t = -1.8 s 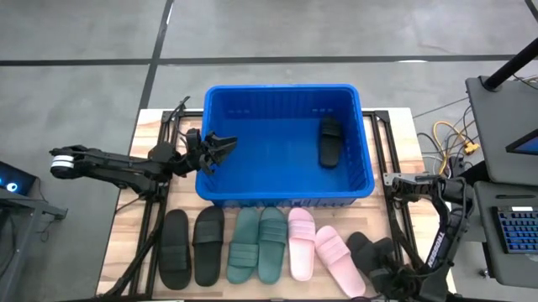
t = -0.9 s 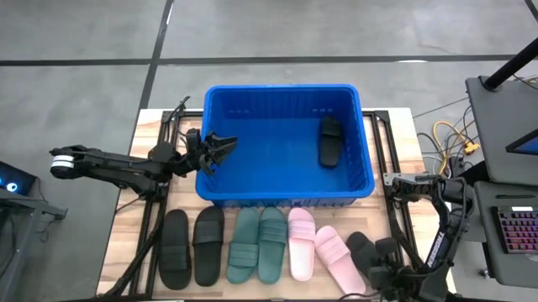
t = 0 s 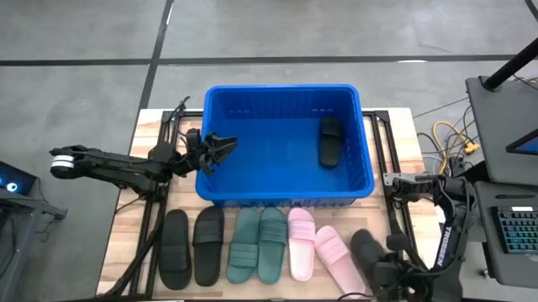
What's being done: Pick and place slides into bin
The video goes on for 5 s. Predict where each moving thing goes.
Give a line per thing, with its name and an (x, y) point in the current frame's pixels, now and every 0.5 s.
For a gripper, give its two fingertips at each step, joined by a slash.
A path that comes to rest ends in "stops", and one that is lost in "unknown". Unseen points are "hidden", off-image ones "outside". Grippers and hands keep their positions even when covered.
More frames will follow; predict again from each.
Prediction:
black slide sandal: (375, 264) (365, 267) (350, 262) (337, 232) (331, 181) (317, 140) (302, 119) (301, 122) (305, 132) (307, 137) (306, 139)
robot's left gripper: (236, 138)/(235, 143) (236, 138)/(235, 143) (236, 138)/(235, 142) (236, 138)/(235, 143) (233, 137)/(231, 142) (232, 134)/(231, 139) (231, 131)/(229, 136) (231, 131)/(230, 136) (227, 129)/(227, 134) stops
robot's right gripper: (379, 257)/(379, 257) (368, 251)/(368, 251) (355, 251)/(355, 251) (340, 219)/(340, 219) (341, 160)/(341, 160) (323, 120)/(323, 120) (305, 100)/(305, 100) (305, 109)/(305, 109) (309, 121)/(309, 121) (309, 125)/(309, 125) (307, 127)/(307, 127)

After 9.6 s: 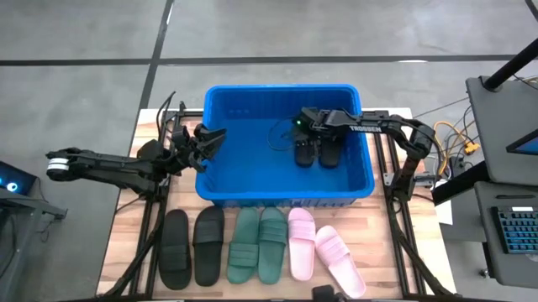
robot's right gripper: (305, 137)/(305, 131) (307, 132)/(307, 130) (311, 129)/(311, 129) (312, 131)/(312, 130) (312, 135)/(312, 126) (311, 138)/(312, 129) (308, 123)/(313, 114) (299, 135)/(302, 124) (307, 178)/(304, 167) (329, 214)/(326, 200) (341, 250)/(337, 236)

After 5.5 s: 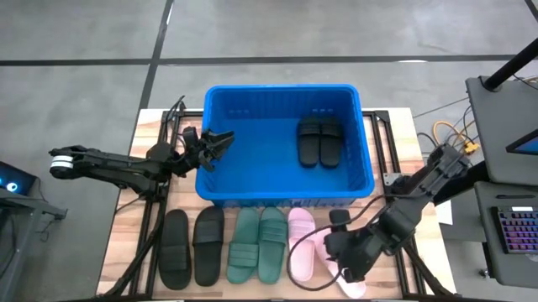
pink slide sandal: (302, 243) (302, 243) (302, 243) (302, 243) (303, 245) (304, 247) (301, 226) (297, 191) (292, 156) (287, 143) (281, 137)
robot's left gripper: (233, 133)/(232, 137) (233, 133)/(233, 138) (233, 133)/(233, 138) (234, 136)/(234, 141) (235, 138)/(234, 142) (235, 138)/(234, 142) (235, 138)/(234, 142) (235, 138)/(234, 142) (229, 136)/(227, 141) (214, 128)/(212, 135) (203, 124)/(201, 132)
robot's right gripper: (328, 259)/(325, 246) (316, 255)/(315, 242) (300, 246)/(301, 234) (296, 244)/(297, 232) (297, 237)/(298, 228) (304, 231)/(304, 231) (295, 231)/(295, 231) (298, 181)/(298, 181) (294, 133)/(294, 133) (284, 120)/(284, 120) (281, 120)/(281, 120)

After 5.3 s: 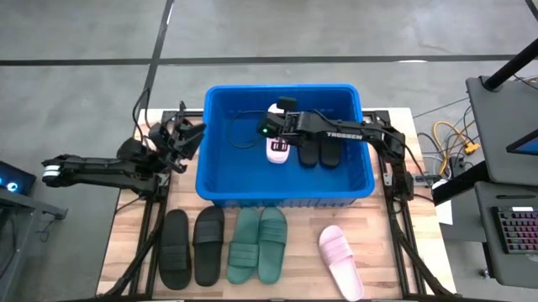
pink slide sandal: (278, 133) (281, 138) (283, 140) stops
robot's left gripper: (204, 126)/(201, 133) (203, 126)/(201, 133) (204, 126)/(202, 133) (204, 126)/(202, 133) (204, 126)/(201, 133) (203, 125)/(201, 133) (203, 126)/(201, 133) (203, 126)/(201, 133) (204, 126)/(202, 134) (207, 128)/(205, 135) (216, 130)/(215, 137)
robot's right gripper: (277, 119)/(277, 119) (278, 125)/(278, 125) (279, 128)/(279, 128) (280, 128)/(280, 128) (283, 130)/(283, 130) (286, 130)/(286, 130) (287, 130)/(287, 130) (285, 136)/(285, 132) (284, 134)/(285, 127) (279, 116)/(282, 109) (297, 151)/(298, 144)

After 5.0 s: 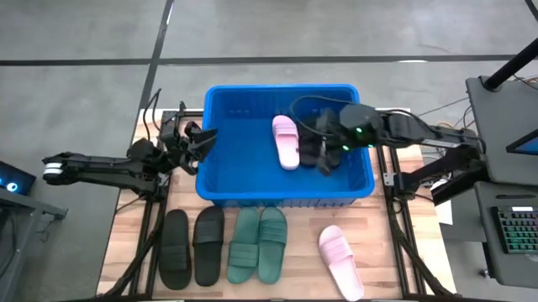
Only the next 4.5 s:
robot's right gripper: (297, 151)/(298, 144) (335, 222)/(333, 214) (347, 256)/(347, 250) (349, 277)/(347, 269) (345, 268)/(343, 257) (342, 264)/(340, 255) (339, 261)/(338, 254) (337, 257)/(337, 254) (339, 252)/(339, 252) (341, 250)/(341, 250)

